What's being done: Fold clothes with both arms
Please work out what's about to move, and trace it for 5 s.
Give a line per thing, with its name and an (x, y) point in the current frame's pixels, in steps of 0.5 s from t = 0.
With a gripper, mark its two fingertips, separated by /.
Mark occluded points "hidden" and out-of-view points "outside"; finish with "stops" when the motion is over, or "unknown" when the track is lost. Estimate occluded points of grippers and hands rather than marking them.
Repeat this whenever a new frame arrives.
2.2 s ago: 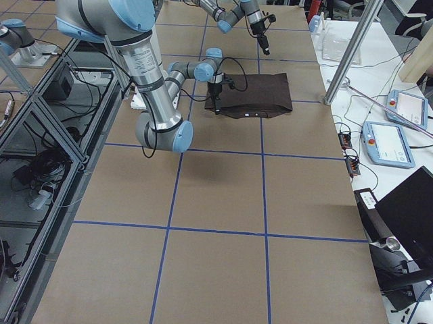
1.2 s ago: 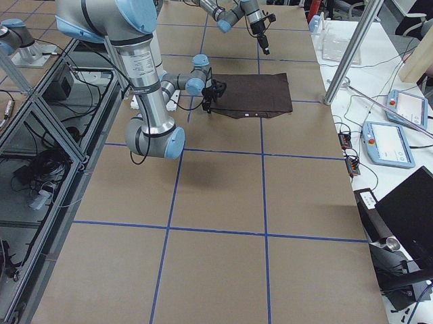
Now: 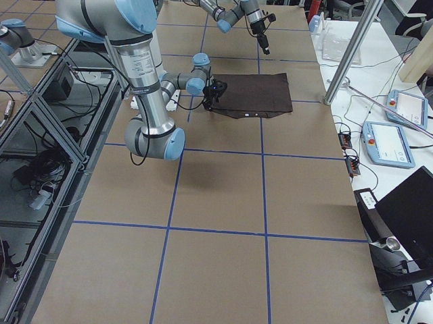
robot's left gripper: (266, 54)/(268, 55) (266, 54)/(268, 55) (266, 54)/(268, 55) (244, 59)/(247, 59) (214, 69)/(217, 70) (207, 74)/(210, 76) (207, 76)/(209, 78) (208, 77)/(208, 77) (207, 77)/(208, 77) (203, 66)/(203, 66) (200, 51)/(200, 51)
robot's right gripper: (217, 102)/(211, 111) (215, 107)/(214, 109) (215, 106)/(215, 107) (215, 103)/(214, 103) (214, 102)/(213, 103) (214, 102)/(213, 102) (214, 102)/(213, 102) (214, 101)/(213, 102) (214, 101)/(213, 102) (206, 97)/(206, 98) (203, 86)/(202, 87)

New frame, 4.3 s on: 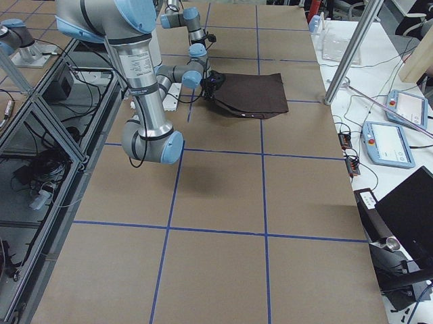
robot's left gripper: (206, 73)/(206, 73) (197, 54)/(197, 54) (217, 57)/(217, 57) (243, 63)/(243, 63) (268, 70)/(268, 70) (279, 63)/(281, 66) (273, 54)/(275, 56) (268, 35)/(268, 37) (270, 3)/(268, 7) outside outside
robot's right gripper: (212, 100)/(212, 100) (198, 90)/(198, 90) (220, 87)/(220, 87) (241, 92)/(241, 93) (258, 99)/(257, 102) (278, 96)/(272, 106) (278, 97)/(271, 110) (284, 111)/(277, 126) (293, 151)/(292, 170) (277, 184)/(280, 207) (272, 195)/(274, 218)

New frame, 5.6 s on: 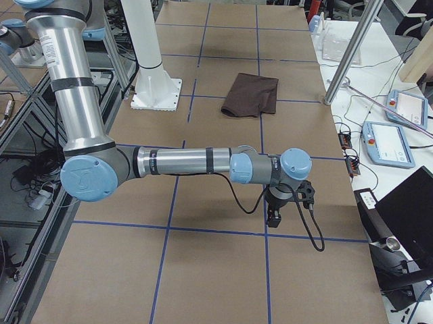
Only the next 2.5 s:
robot's right gripper: (266, 199)/(268, 222) (263, 195)/(265, 218) (261, 195)/(263, 217) (261, 192)/(264, 214) (263, 187)/(266, 209) (263, 185)/(267, 207)

